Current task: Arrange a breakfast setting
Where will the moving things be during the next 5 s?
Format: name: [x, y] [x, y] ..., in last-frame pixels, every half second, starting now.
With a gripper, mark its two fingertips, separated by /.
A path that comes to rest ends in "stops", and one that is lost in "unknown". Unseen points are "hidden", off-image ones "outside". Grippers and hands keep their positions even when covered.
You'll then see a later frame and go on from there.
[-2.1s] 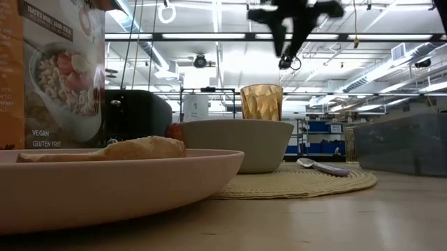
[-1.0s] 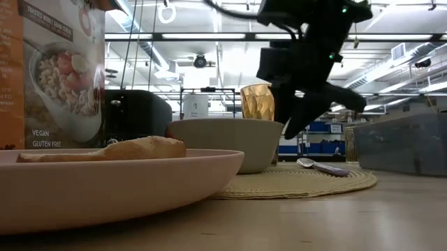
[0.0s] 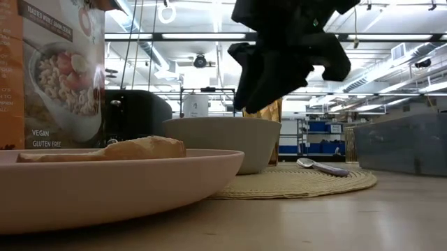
pink plate: [108, 187] [108, 187] [108, 187] [108, 187] [108, 187] [108, 187] [104, 185] [98, 182] stops
slice of toast: [109, 153] [109, 153] [109, 153] [109, 153] [109, 153] [109, 153] [103, 153] [96, 152] stops
robot's right gripper: [245, 114]/[235, 110] [256, 102]/[243, 101] [257, 120]/[245, 118] [252, 116]/[241, 114] [235, 24]/[224, 26] [247, 41]/[217, 38] [228, 163]/[185, 138] [196, 112]/[170, 95] outside outside outside

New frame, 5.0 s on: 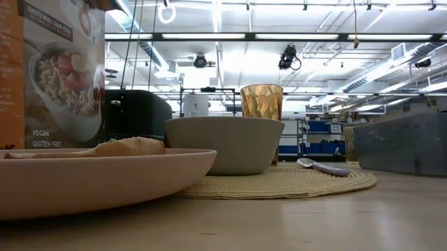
cereal box: [52, 82] [52, 82] [52, 82] [52, 82] [52, 82] [52, 82] [52, 82] [52, 82] [51, 82] [47, 81] [38, 80]
robot's left gripper: outside outside outside outside outside outside [100, 2]/outside [107, 57]/[108, 55] [126, 68]/[127, 67] [134, 58]/[135, 57] [136, 59]/[135, 58]

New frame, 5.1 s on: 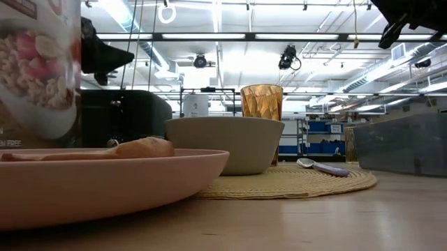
cereal box: [36, 79] [24, 78] [21, 78] [19, 78] [17, 78] [13, 78] stops
robot's left gripper: [135, 58]/[135, 57] [132, 51]/[131, 49] [129, 41]/[127, 39] [135, 53]/[135, 52] [122, 47]/[121, 46] [119, 54]/[117, 53] [117, 63]/[116, 62] stops
robot's right gripper: outside outside outside outside/[361, 0] outside [361, 10]/[359, 12] [350, 62]/[349, 63] [341, 76]/[341, 77] stops

